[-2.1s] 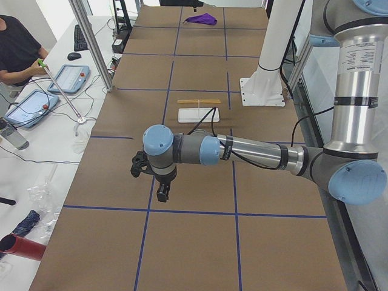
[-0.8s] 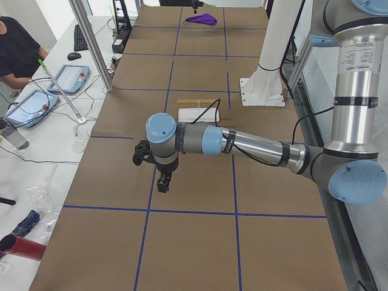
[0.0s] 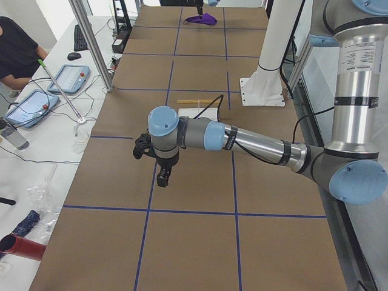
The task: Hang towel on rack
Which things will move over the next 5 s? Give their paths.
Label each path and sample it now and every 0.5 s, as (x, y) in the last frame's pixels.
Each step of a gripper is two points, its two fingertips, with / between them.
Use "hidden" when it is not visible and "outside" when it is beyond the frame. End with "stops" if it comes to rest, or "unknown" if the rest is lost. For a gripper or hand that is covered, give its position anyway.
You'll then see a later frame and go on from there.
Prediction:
purple towel: (202, 19) (202, 19) (202, 19) (202, 19) (202, 19) (201, 18) (197, 16) (191, 14) (189, 18) (190, 26) (190, 35)
robot's left gripper: (165, 184)/(173, 163) (165, 182)/(173, 162) (165, 181)/(173, 161) (165, 181)/(173, 161) (165, 181)/(173, 161) (165, 181)/(173, 161) (165, 180)/(173, 160) (157, 173)/(166, 153) (153, 144)/(160, 126) (170, 108)/(174, 90) (183, 80)/(186, 63)
robot's right gripper: (201, 17)/(199, 13) (204, 17)/(203, 13) (206, 15)/(205, 11) (207, 15)/(207, 11) (207, 14)/(206, 13) (203, 11)/(203, 11) (197, 1)/(197, 1) outside (187, 2)/(187, 2) (189, 10)/(189, 10) (194, 21)/(194, 21)

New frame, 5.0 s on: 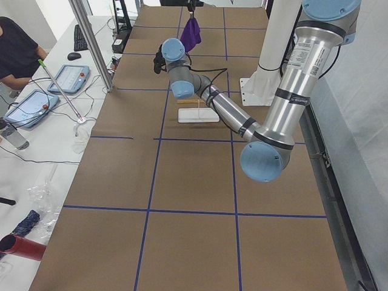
purple towel: (190, 35) (191, 45) (192, 55) (193, 56) (193, 56) (193, 57) (193, 57) (194, 66) (196, 79) (193, 92) (191, 100)
robot's left gripper: (183, 81)/(185, 64) (193, 69)/(191, 54) (194, 59)/(188, 45) (190, 57)/(184, 44) (191, 58)/(184, 47) (191, 58)/(188, 53) (189, 55)/(189, 55) (191, 60)/(191, 60) (194, 67)/(194, 66) (188, 86)/(188, 85) (188, 104)/(187, 103)
robot's right gripper: (194, 21)/(194, 21) (195, 29)/(195, 29) (197, 35)/(197, 35) (198, 36)/(198, 36) (199, 35)/(199, 35) (200, 34)/(200, 34) (199, 33)/(199, 33) (201, 31)/(198, 29) (200, 28)/(197, 24) (197, 25)/(195, 21) (197, 23)/(194, 19)

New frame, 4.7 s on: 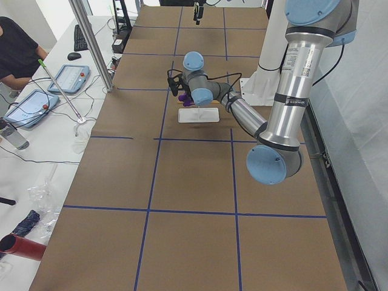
purple towel: (191, 98) (190, 102) (190, 106) stops
robot's left gripper: (187, 96)/(187, 96) (188, 106)/(187, 106) (186, 118)/(184, 112) (186, 127)/(182, 113) (171, 144)/(173, 128) (153, 168)/(162, 151) (158, 189)/(165, 170) (162, 194)/(168, 174) (163, 191)/(169, 171) stops
robot's right gripper: (197, 24)/(195, 20) (197, 23)/(194, 19) (197, 23)/(195, 19) (196, 24)/(195, 19) (190, 17)/(189, 11) (189, 5)/outside stops

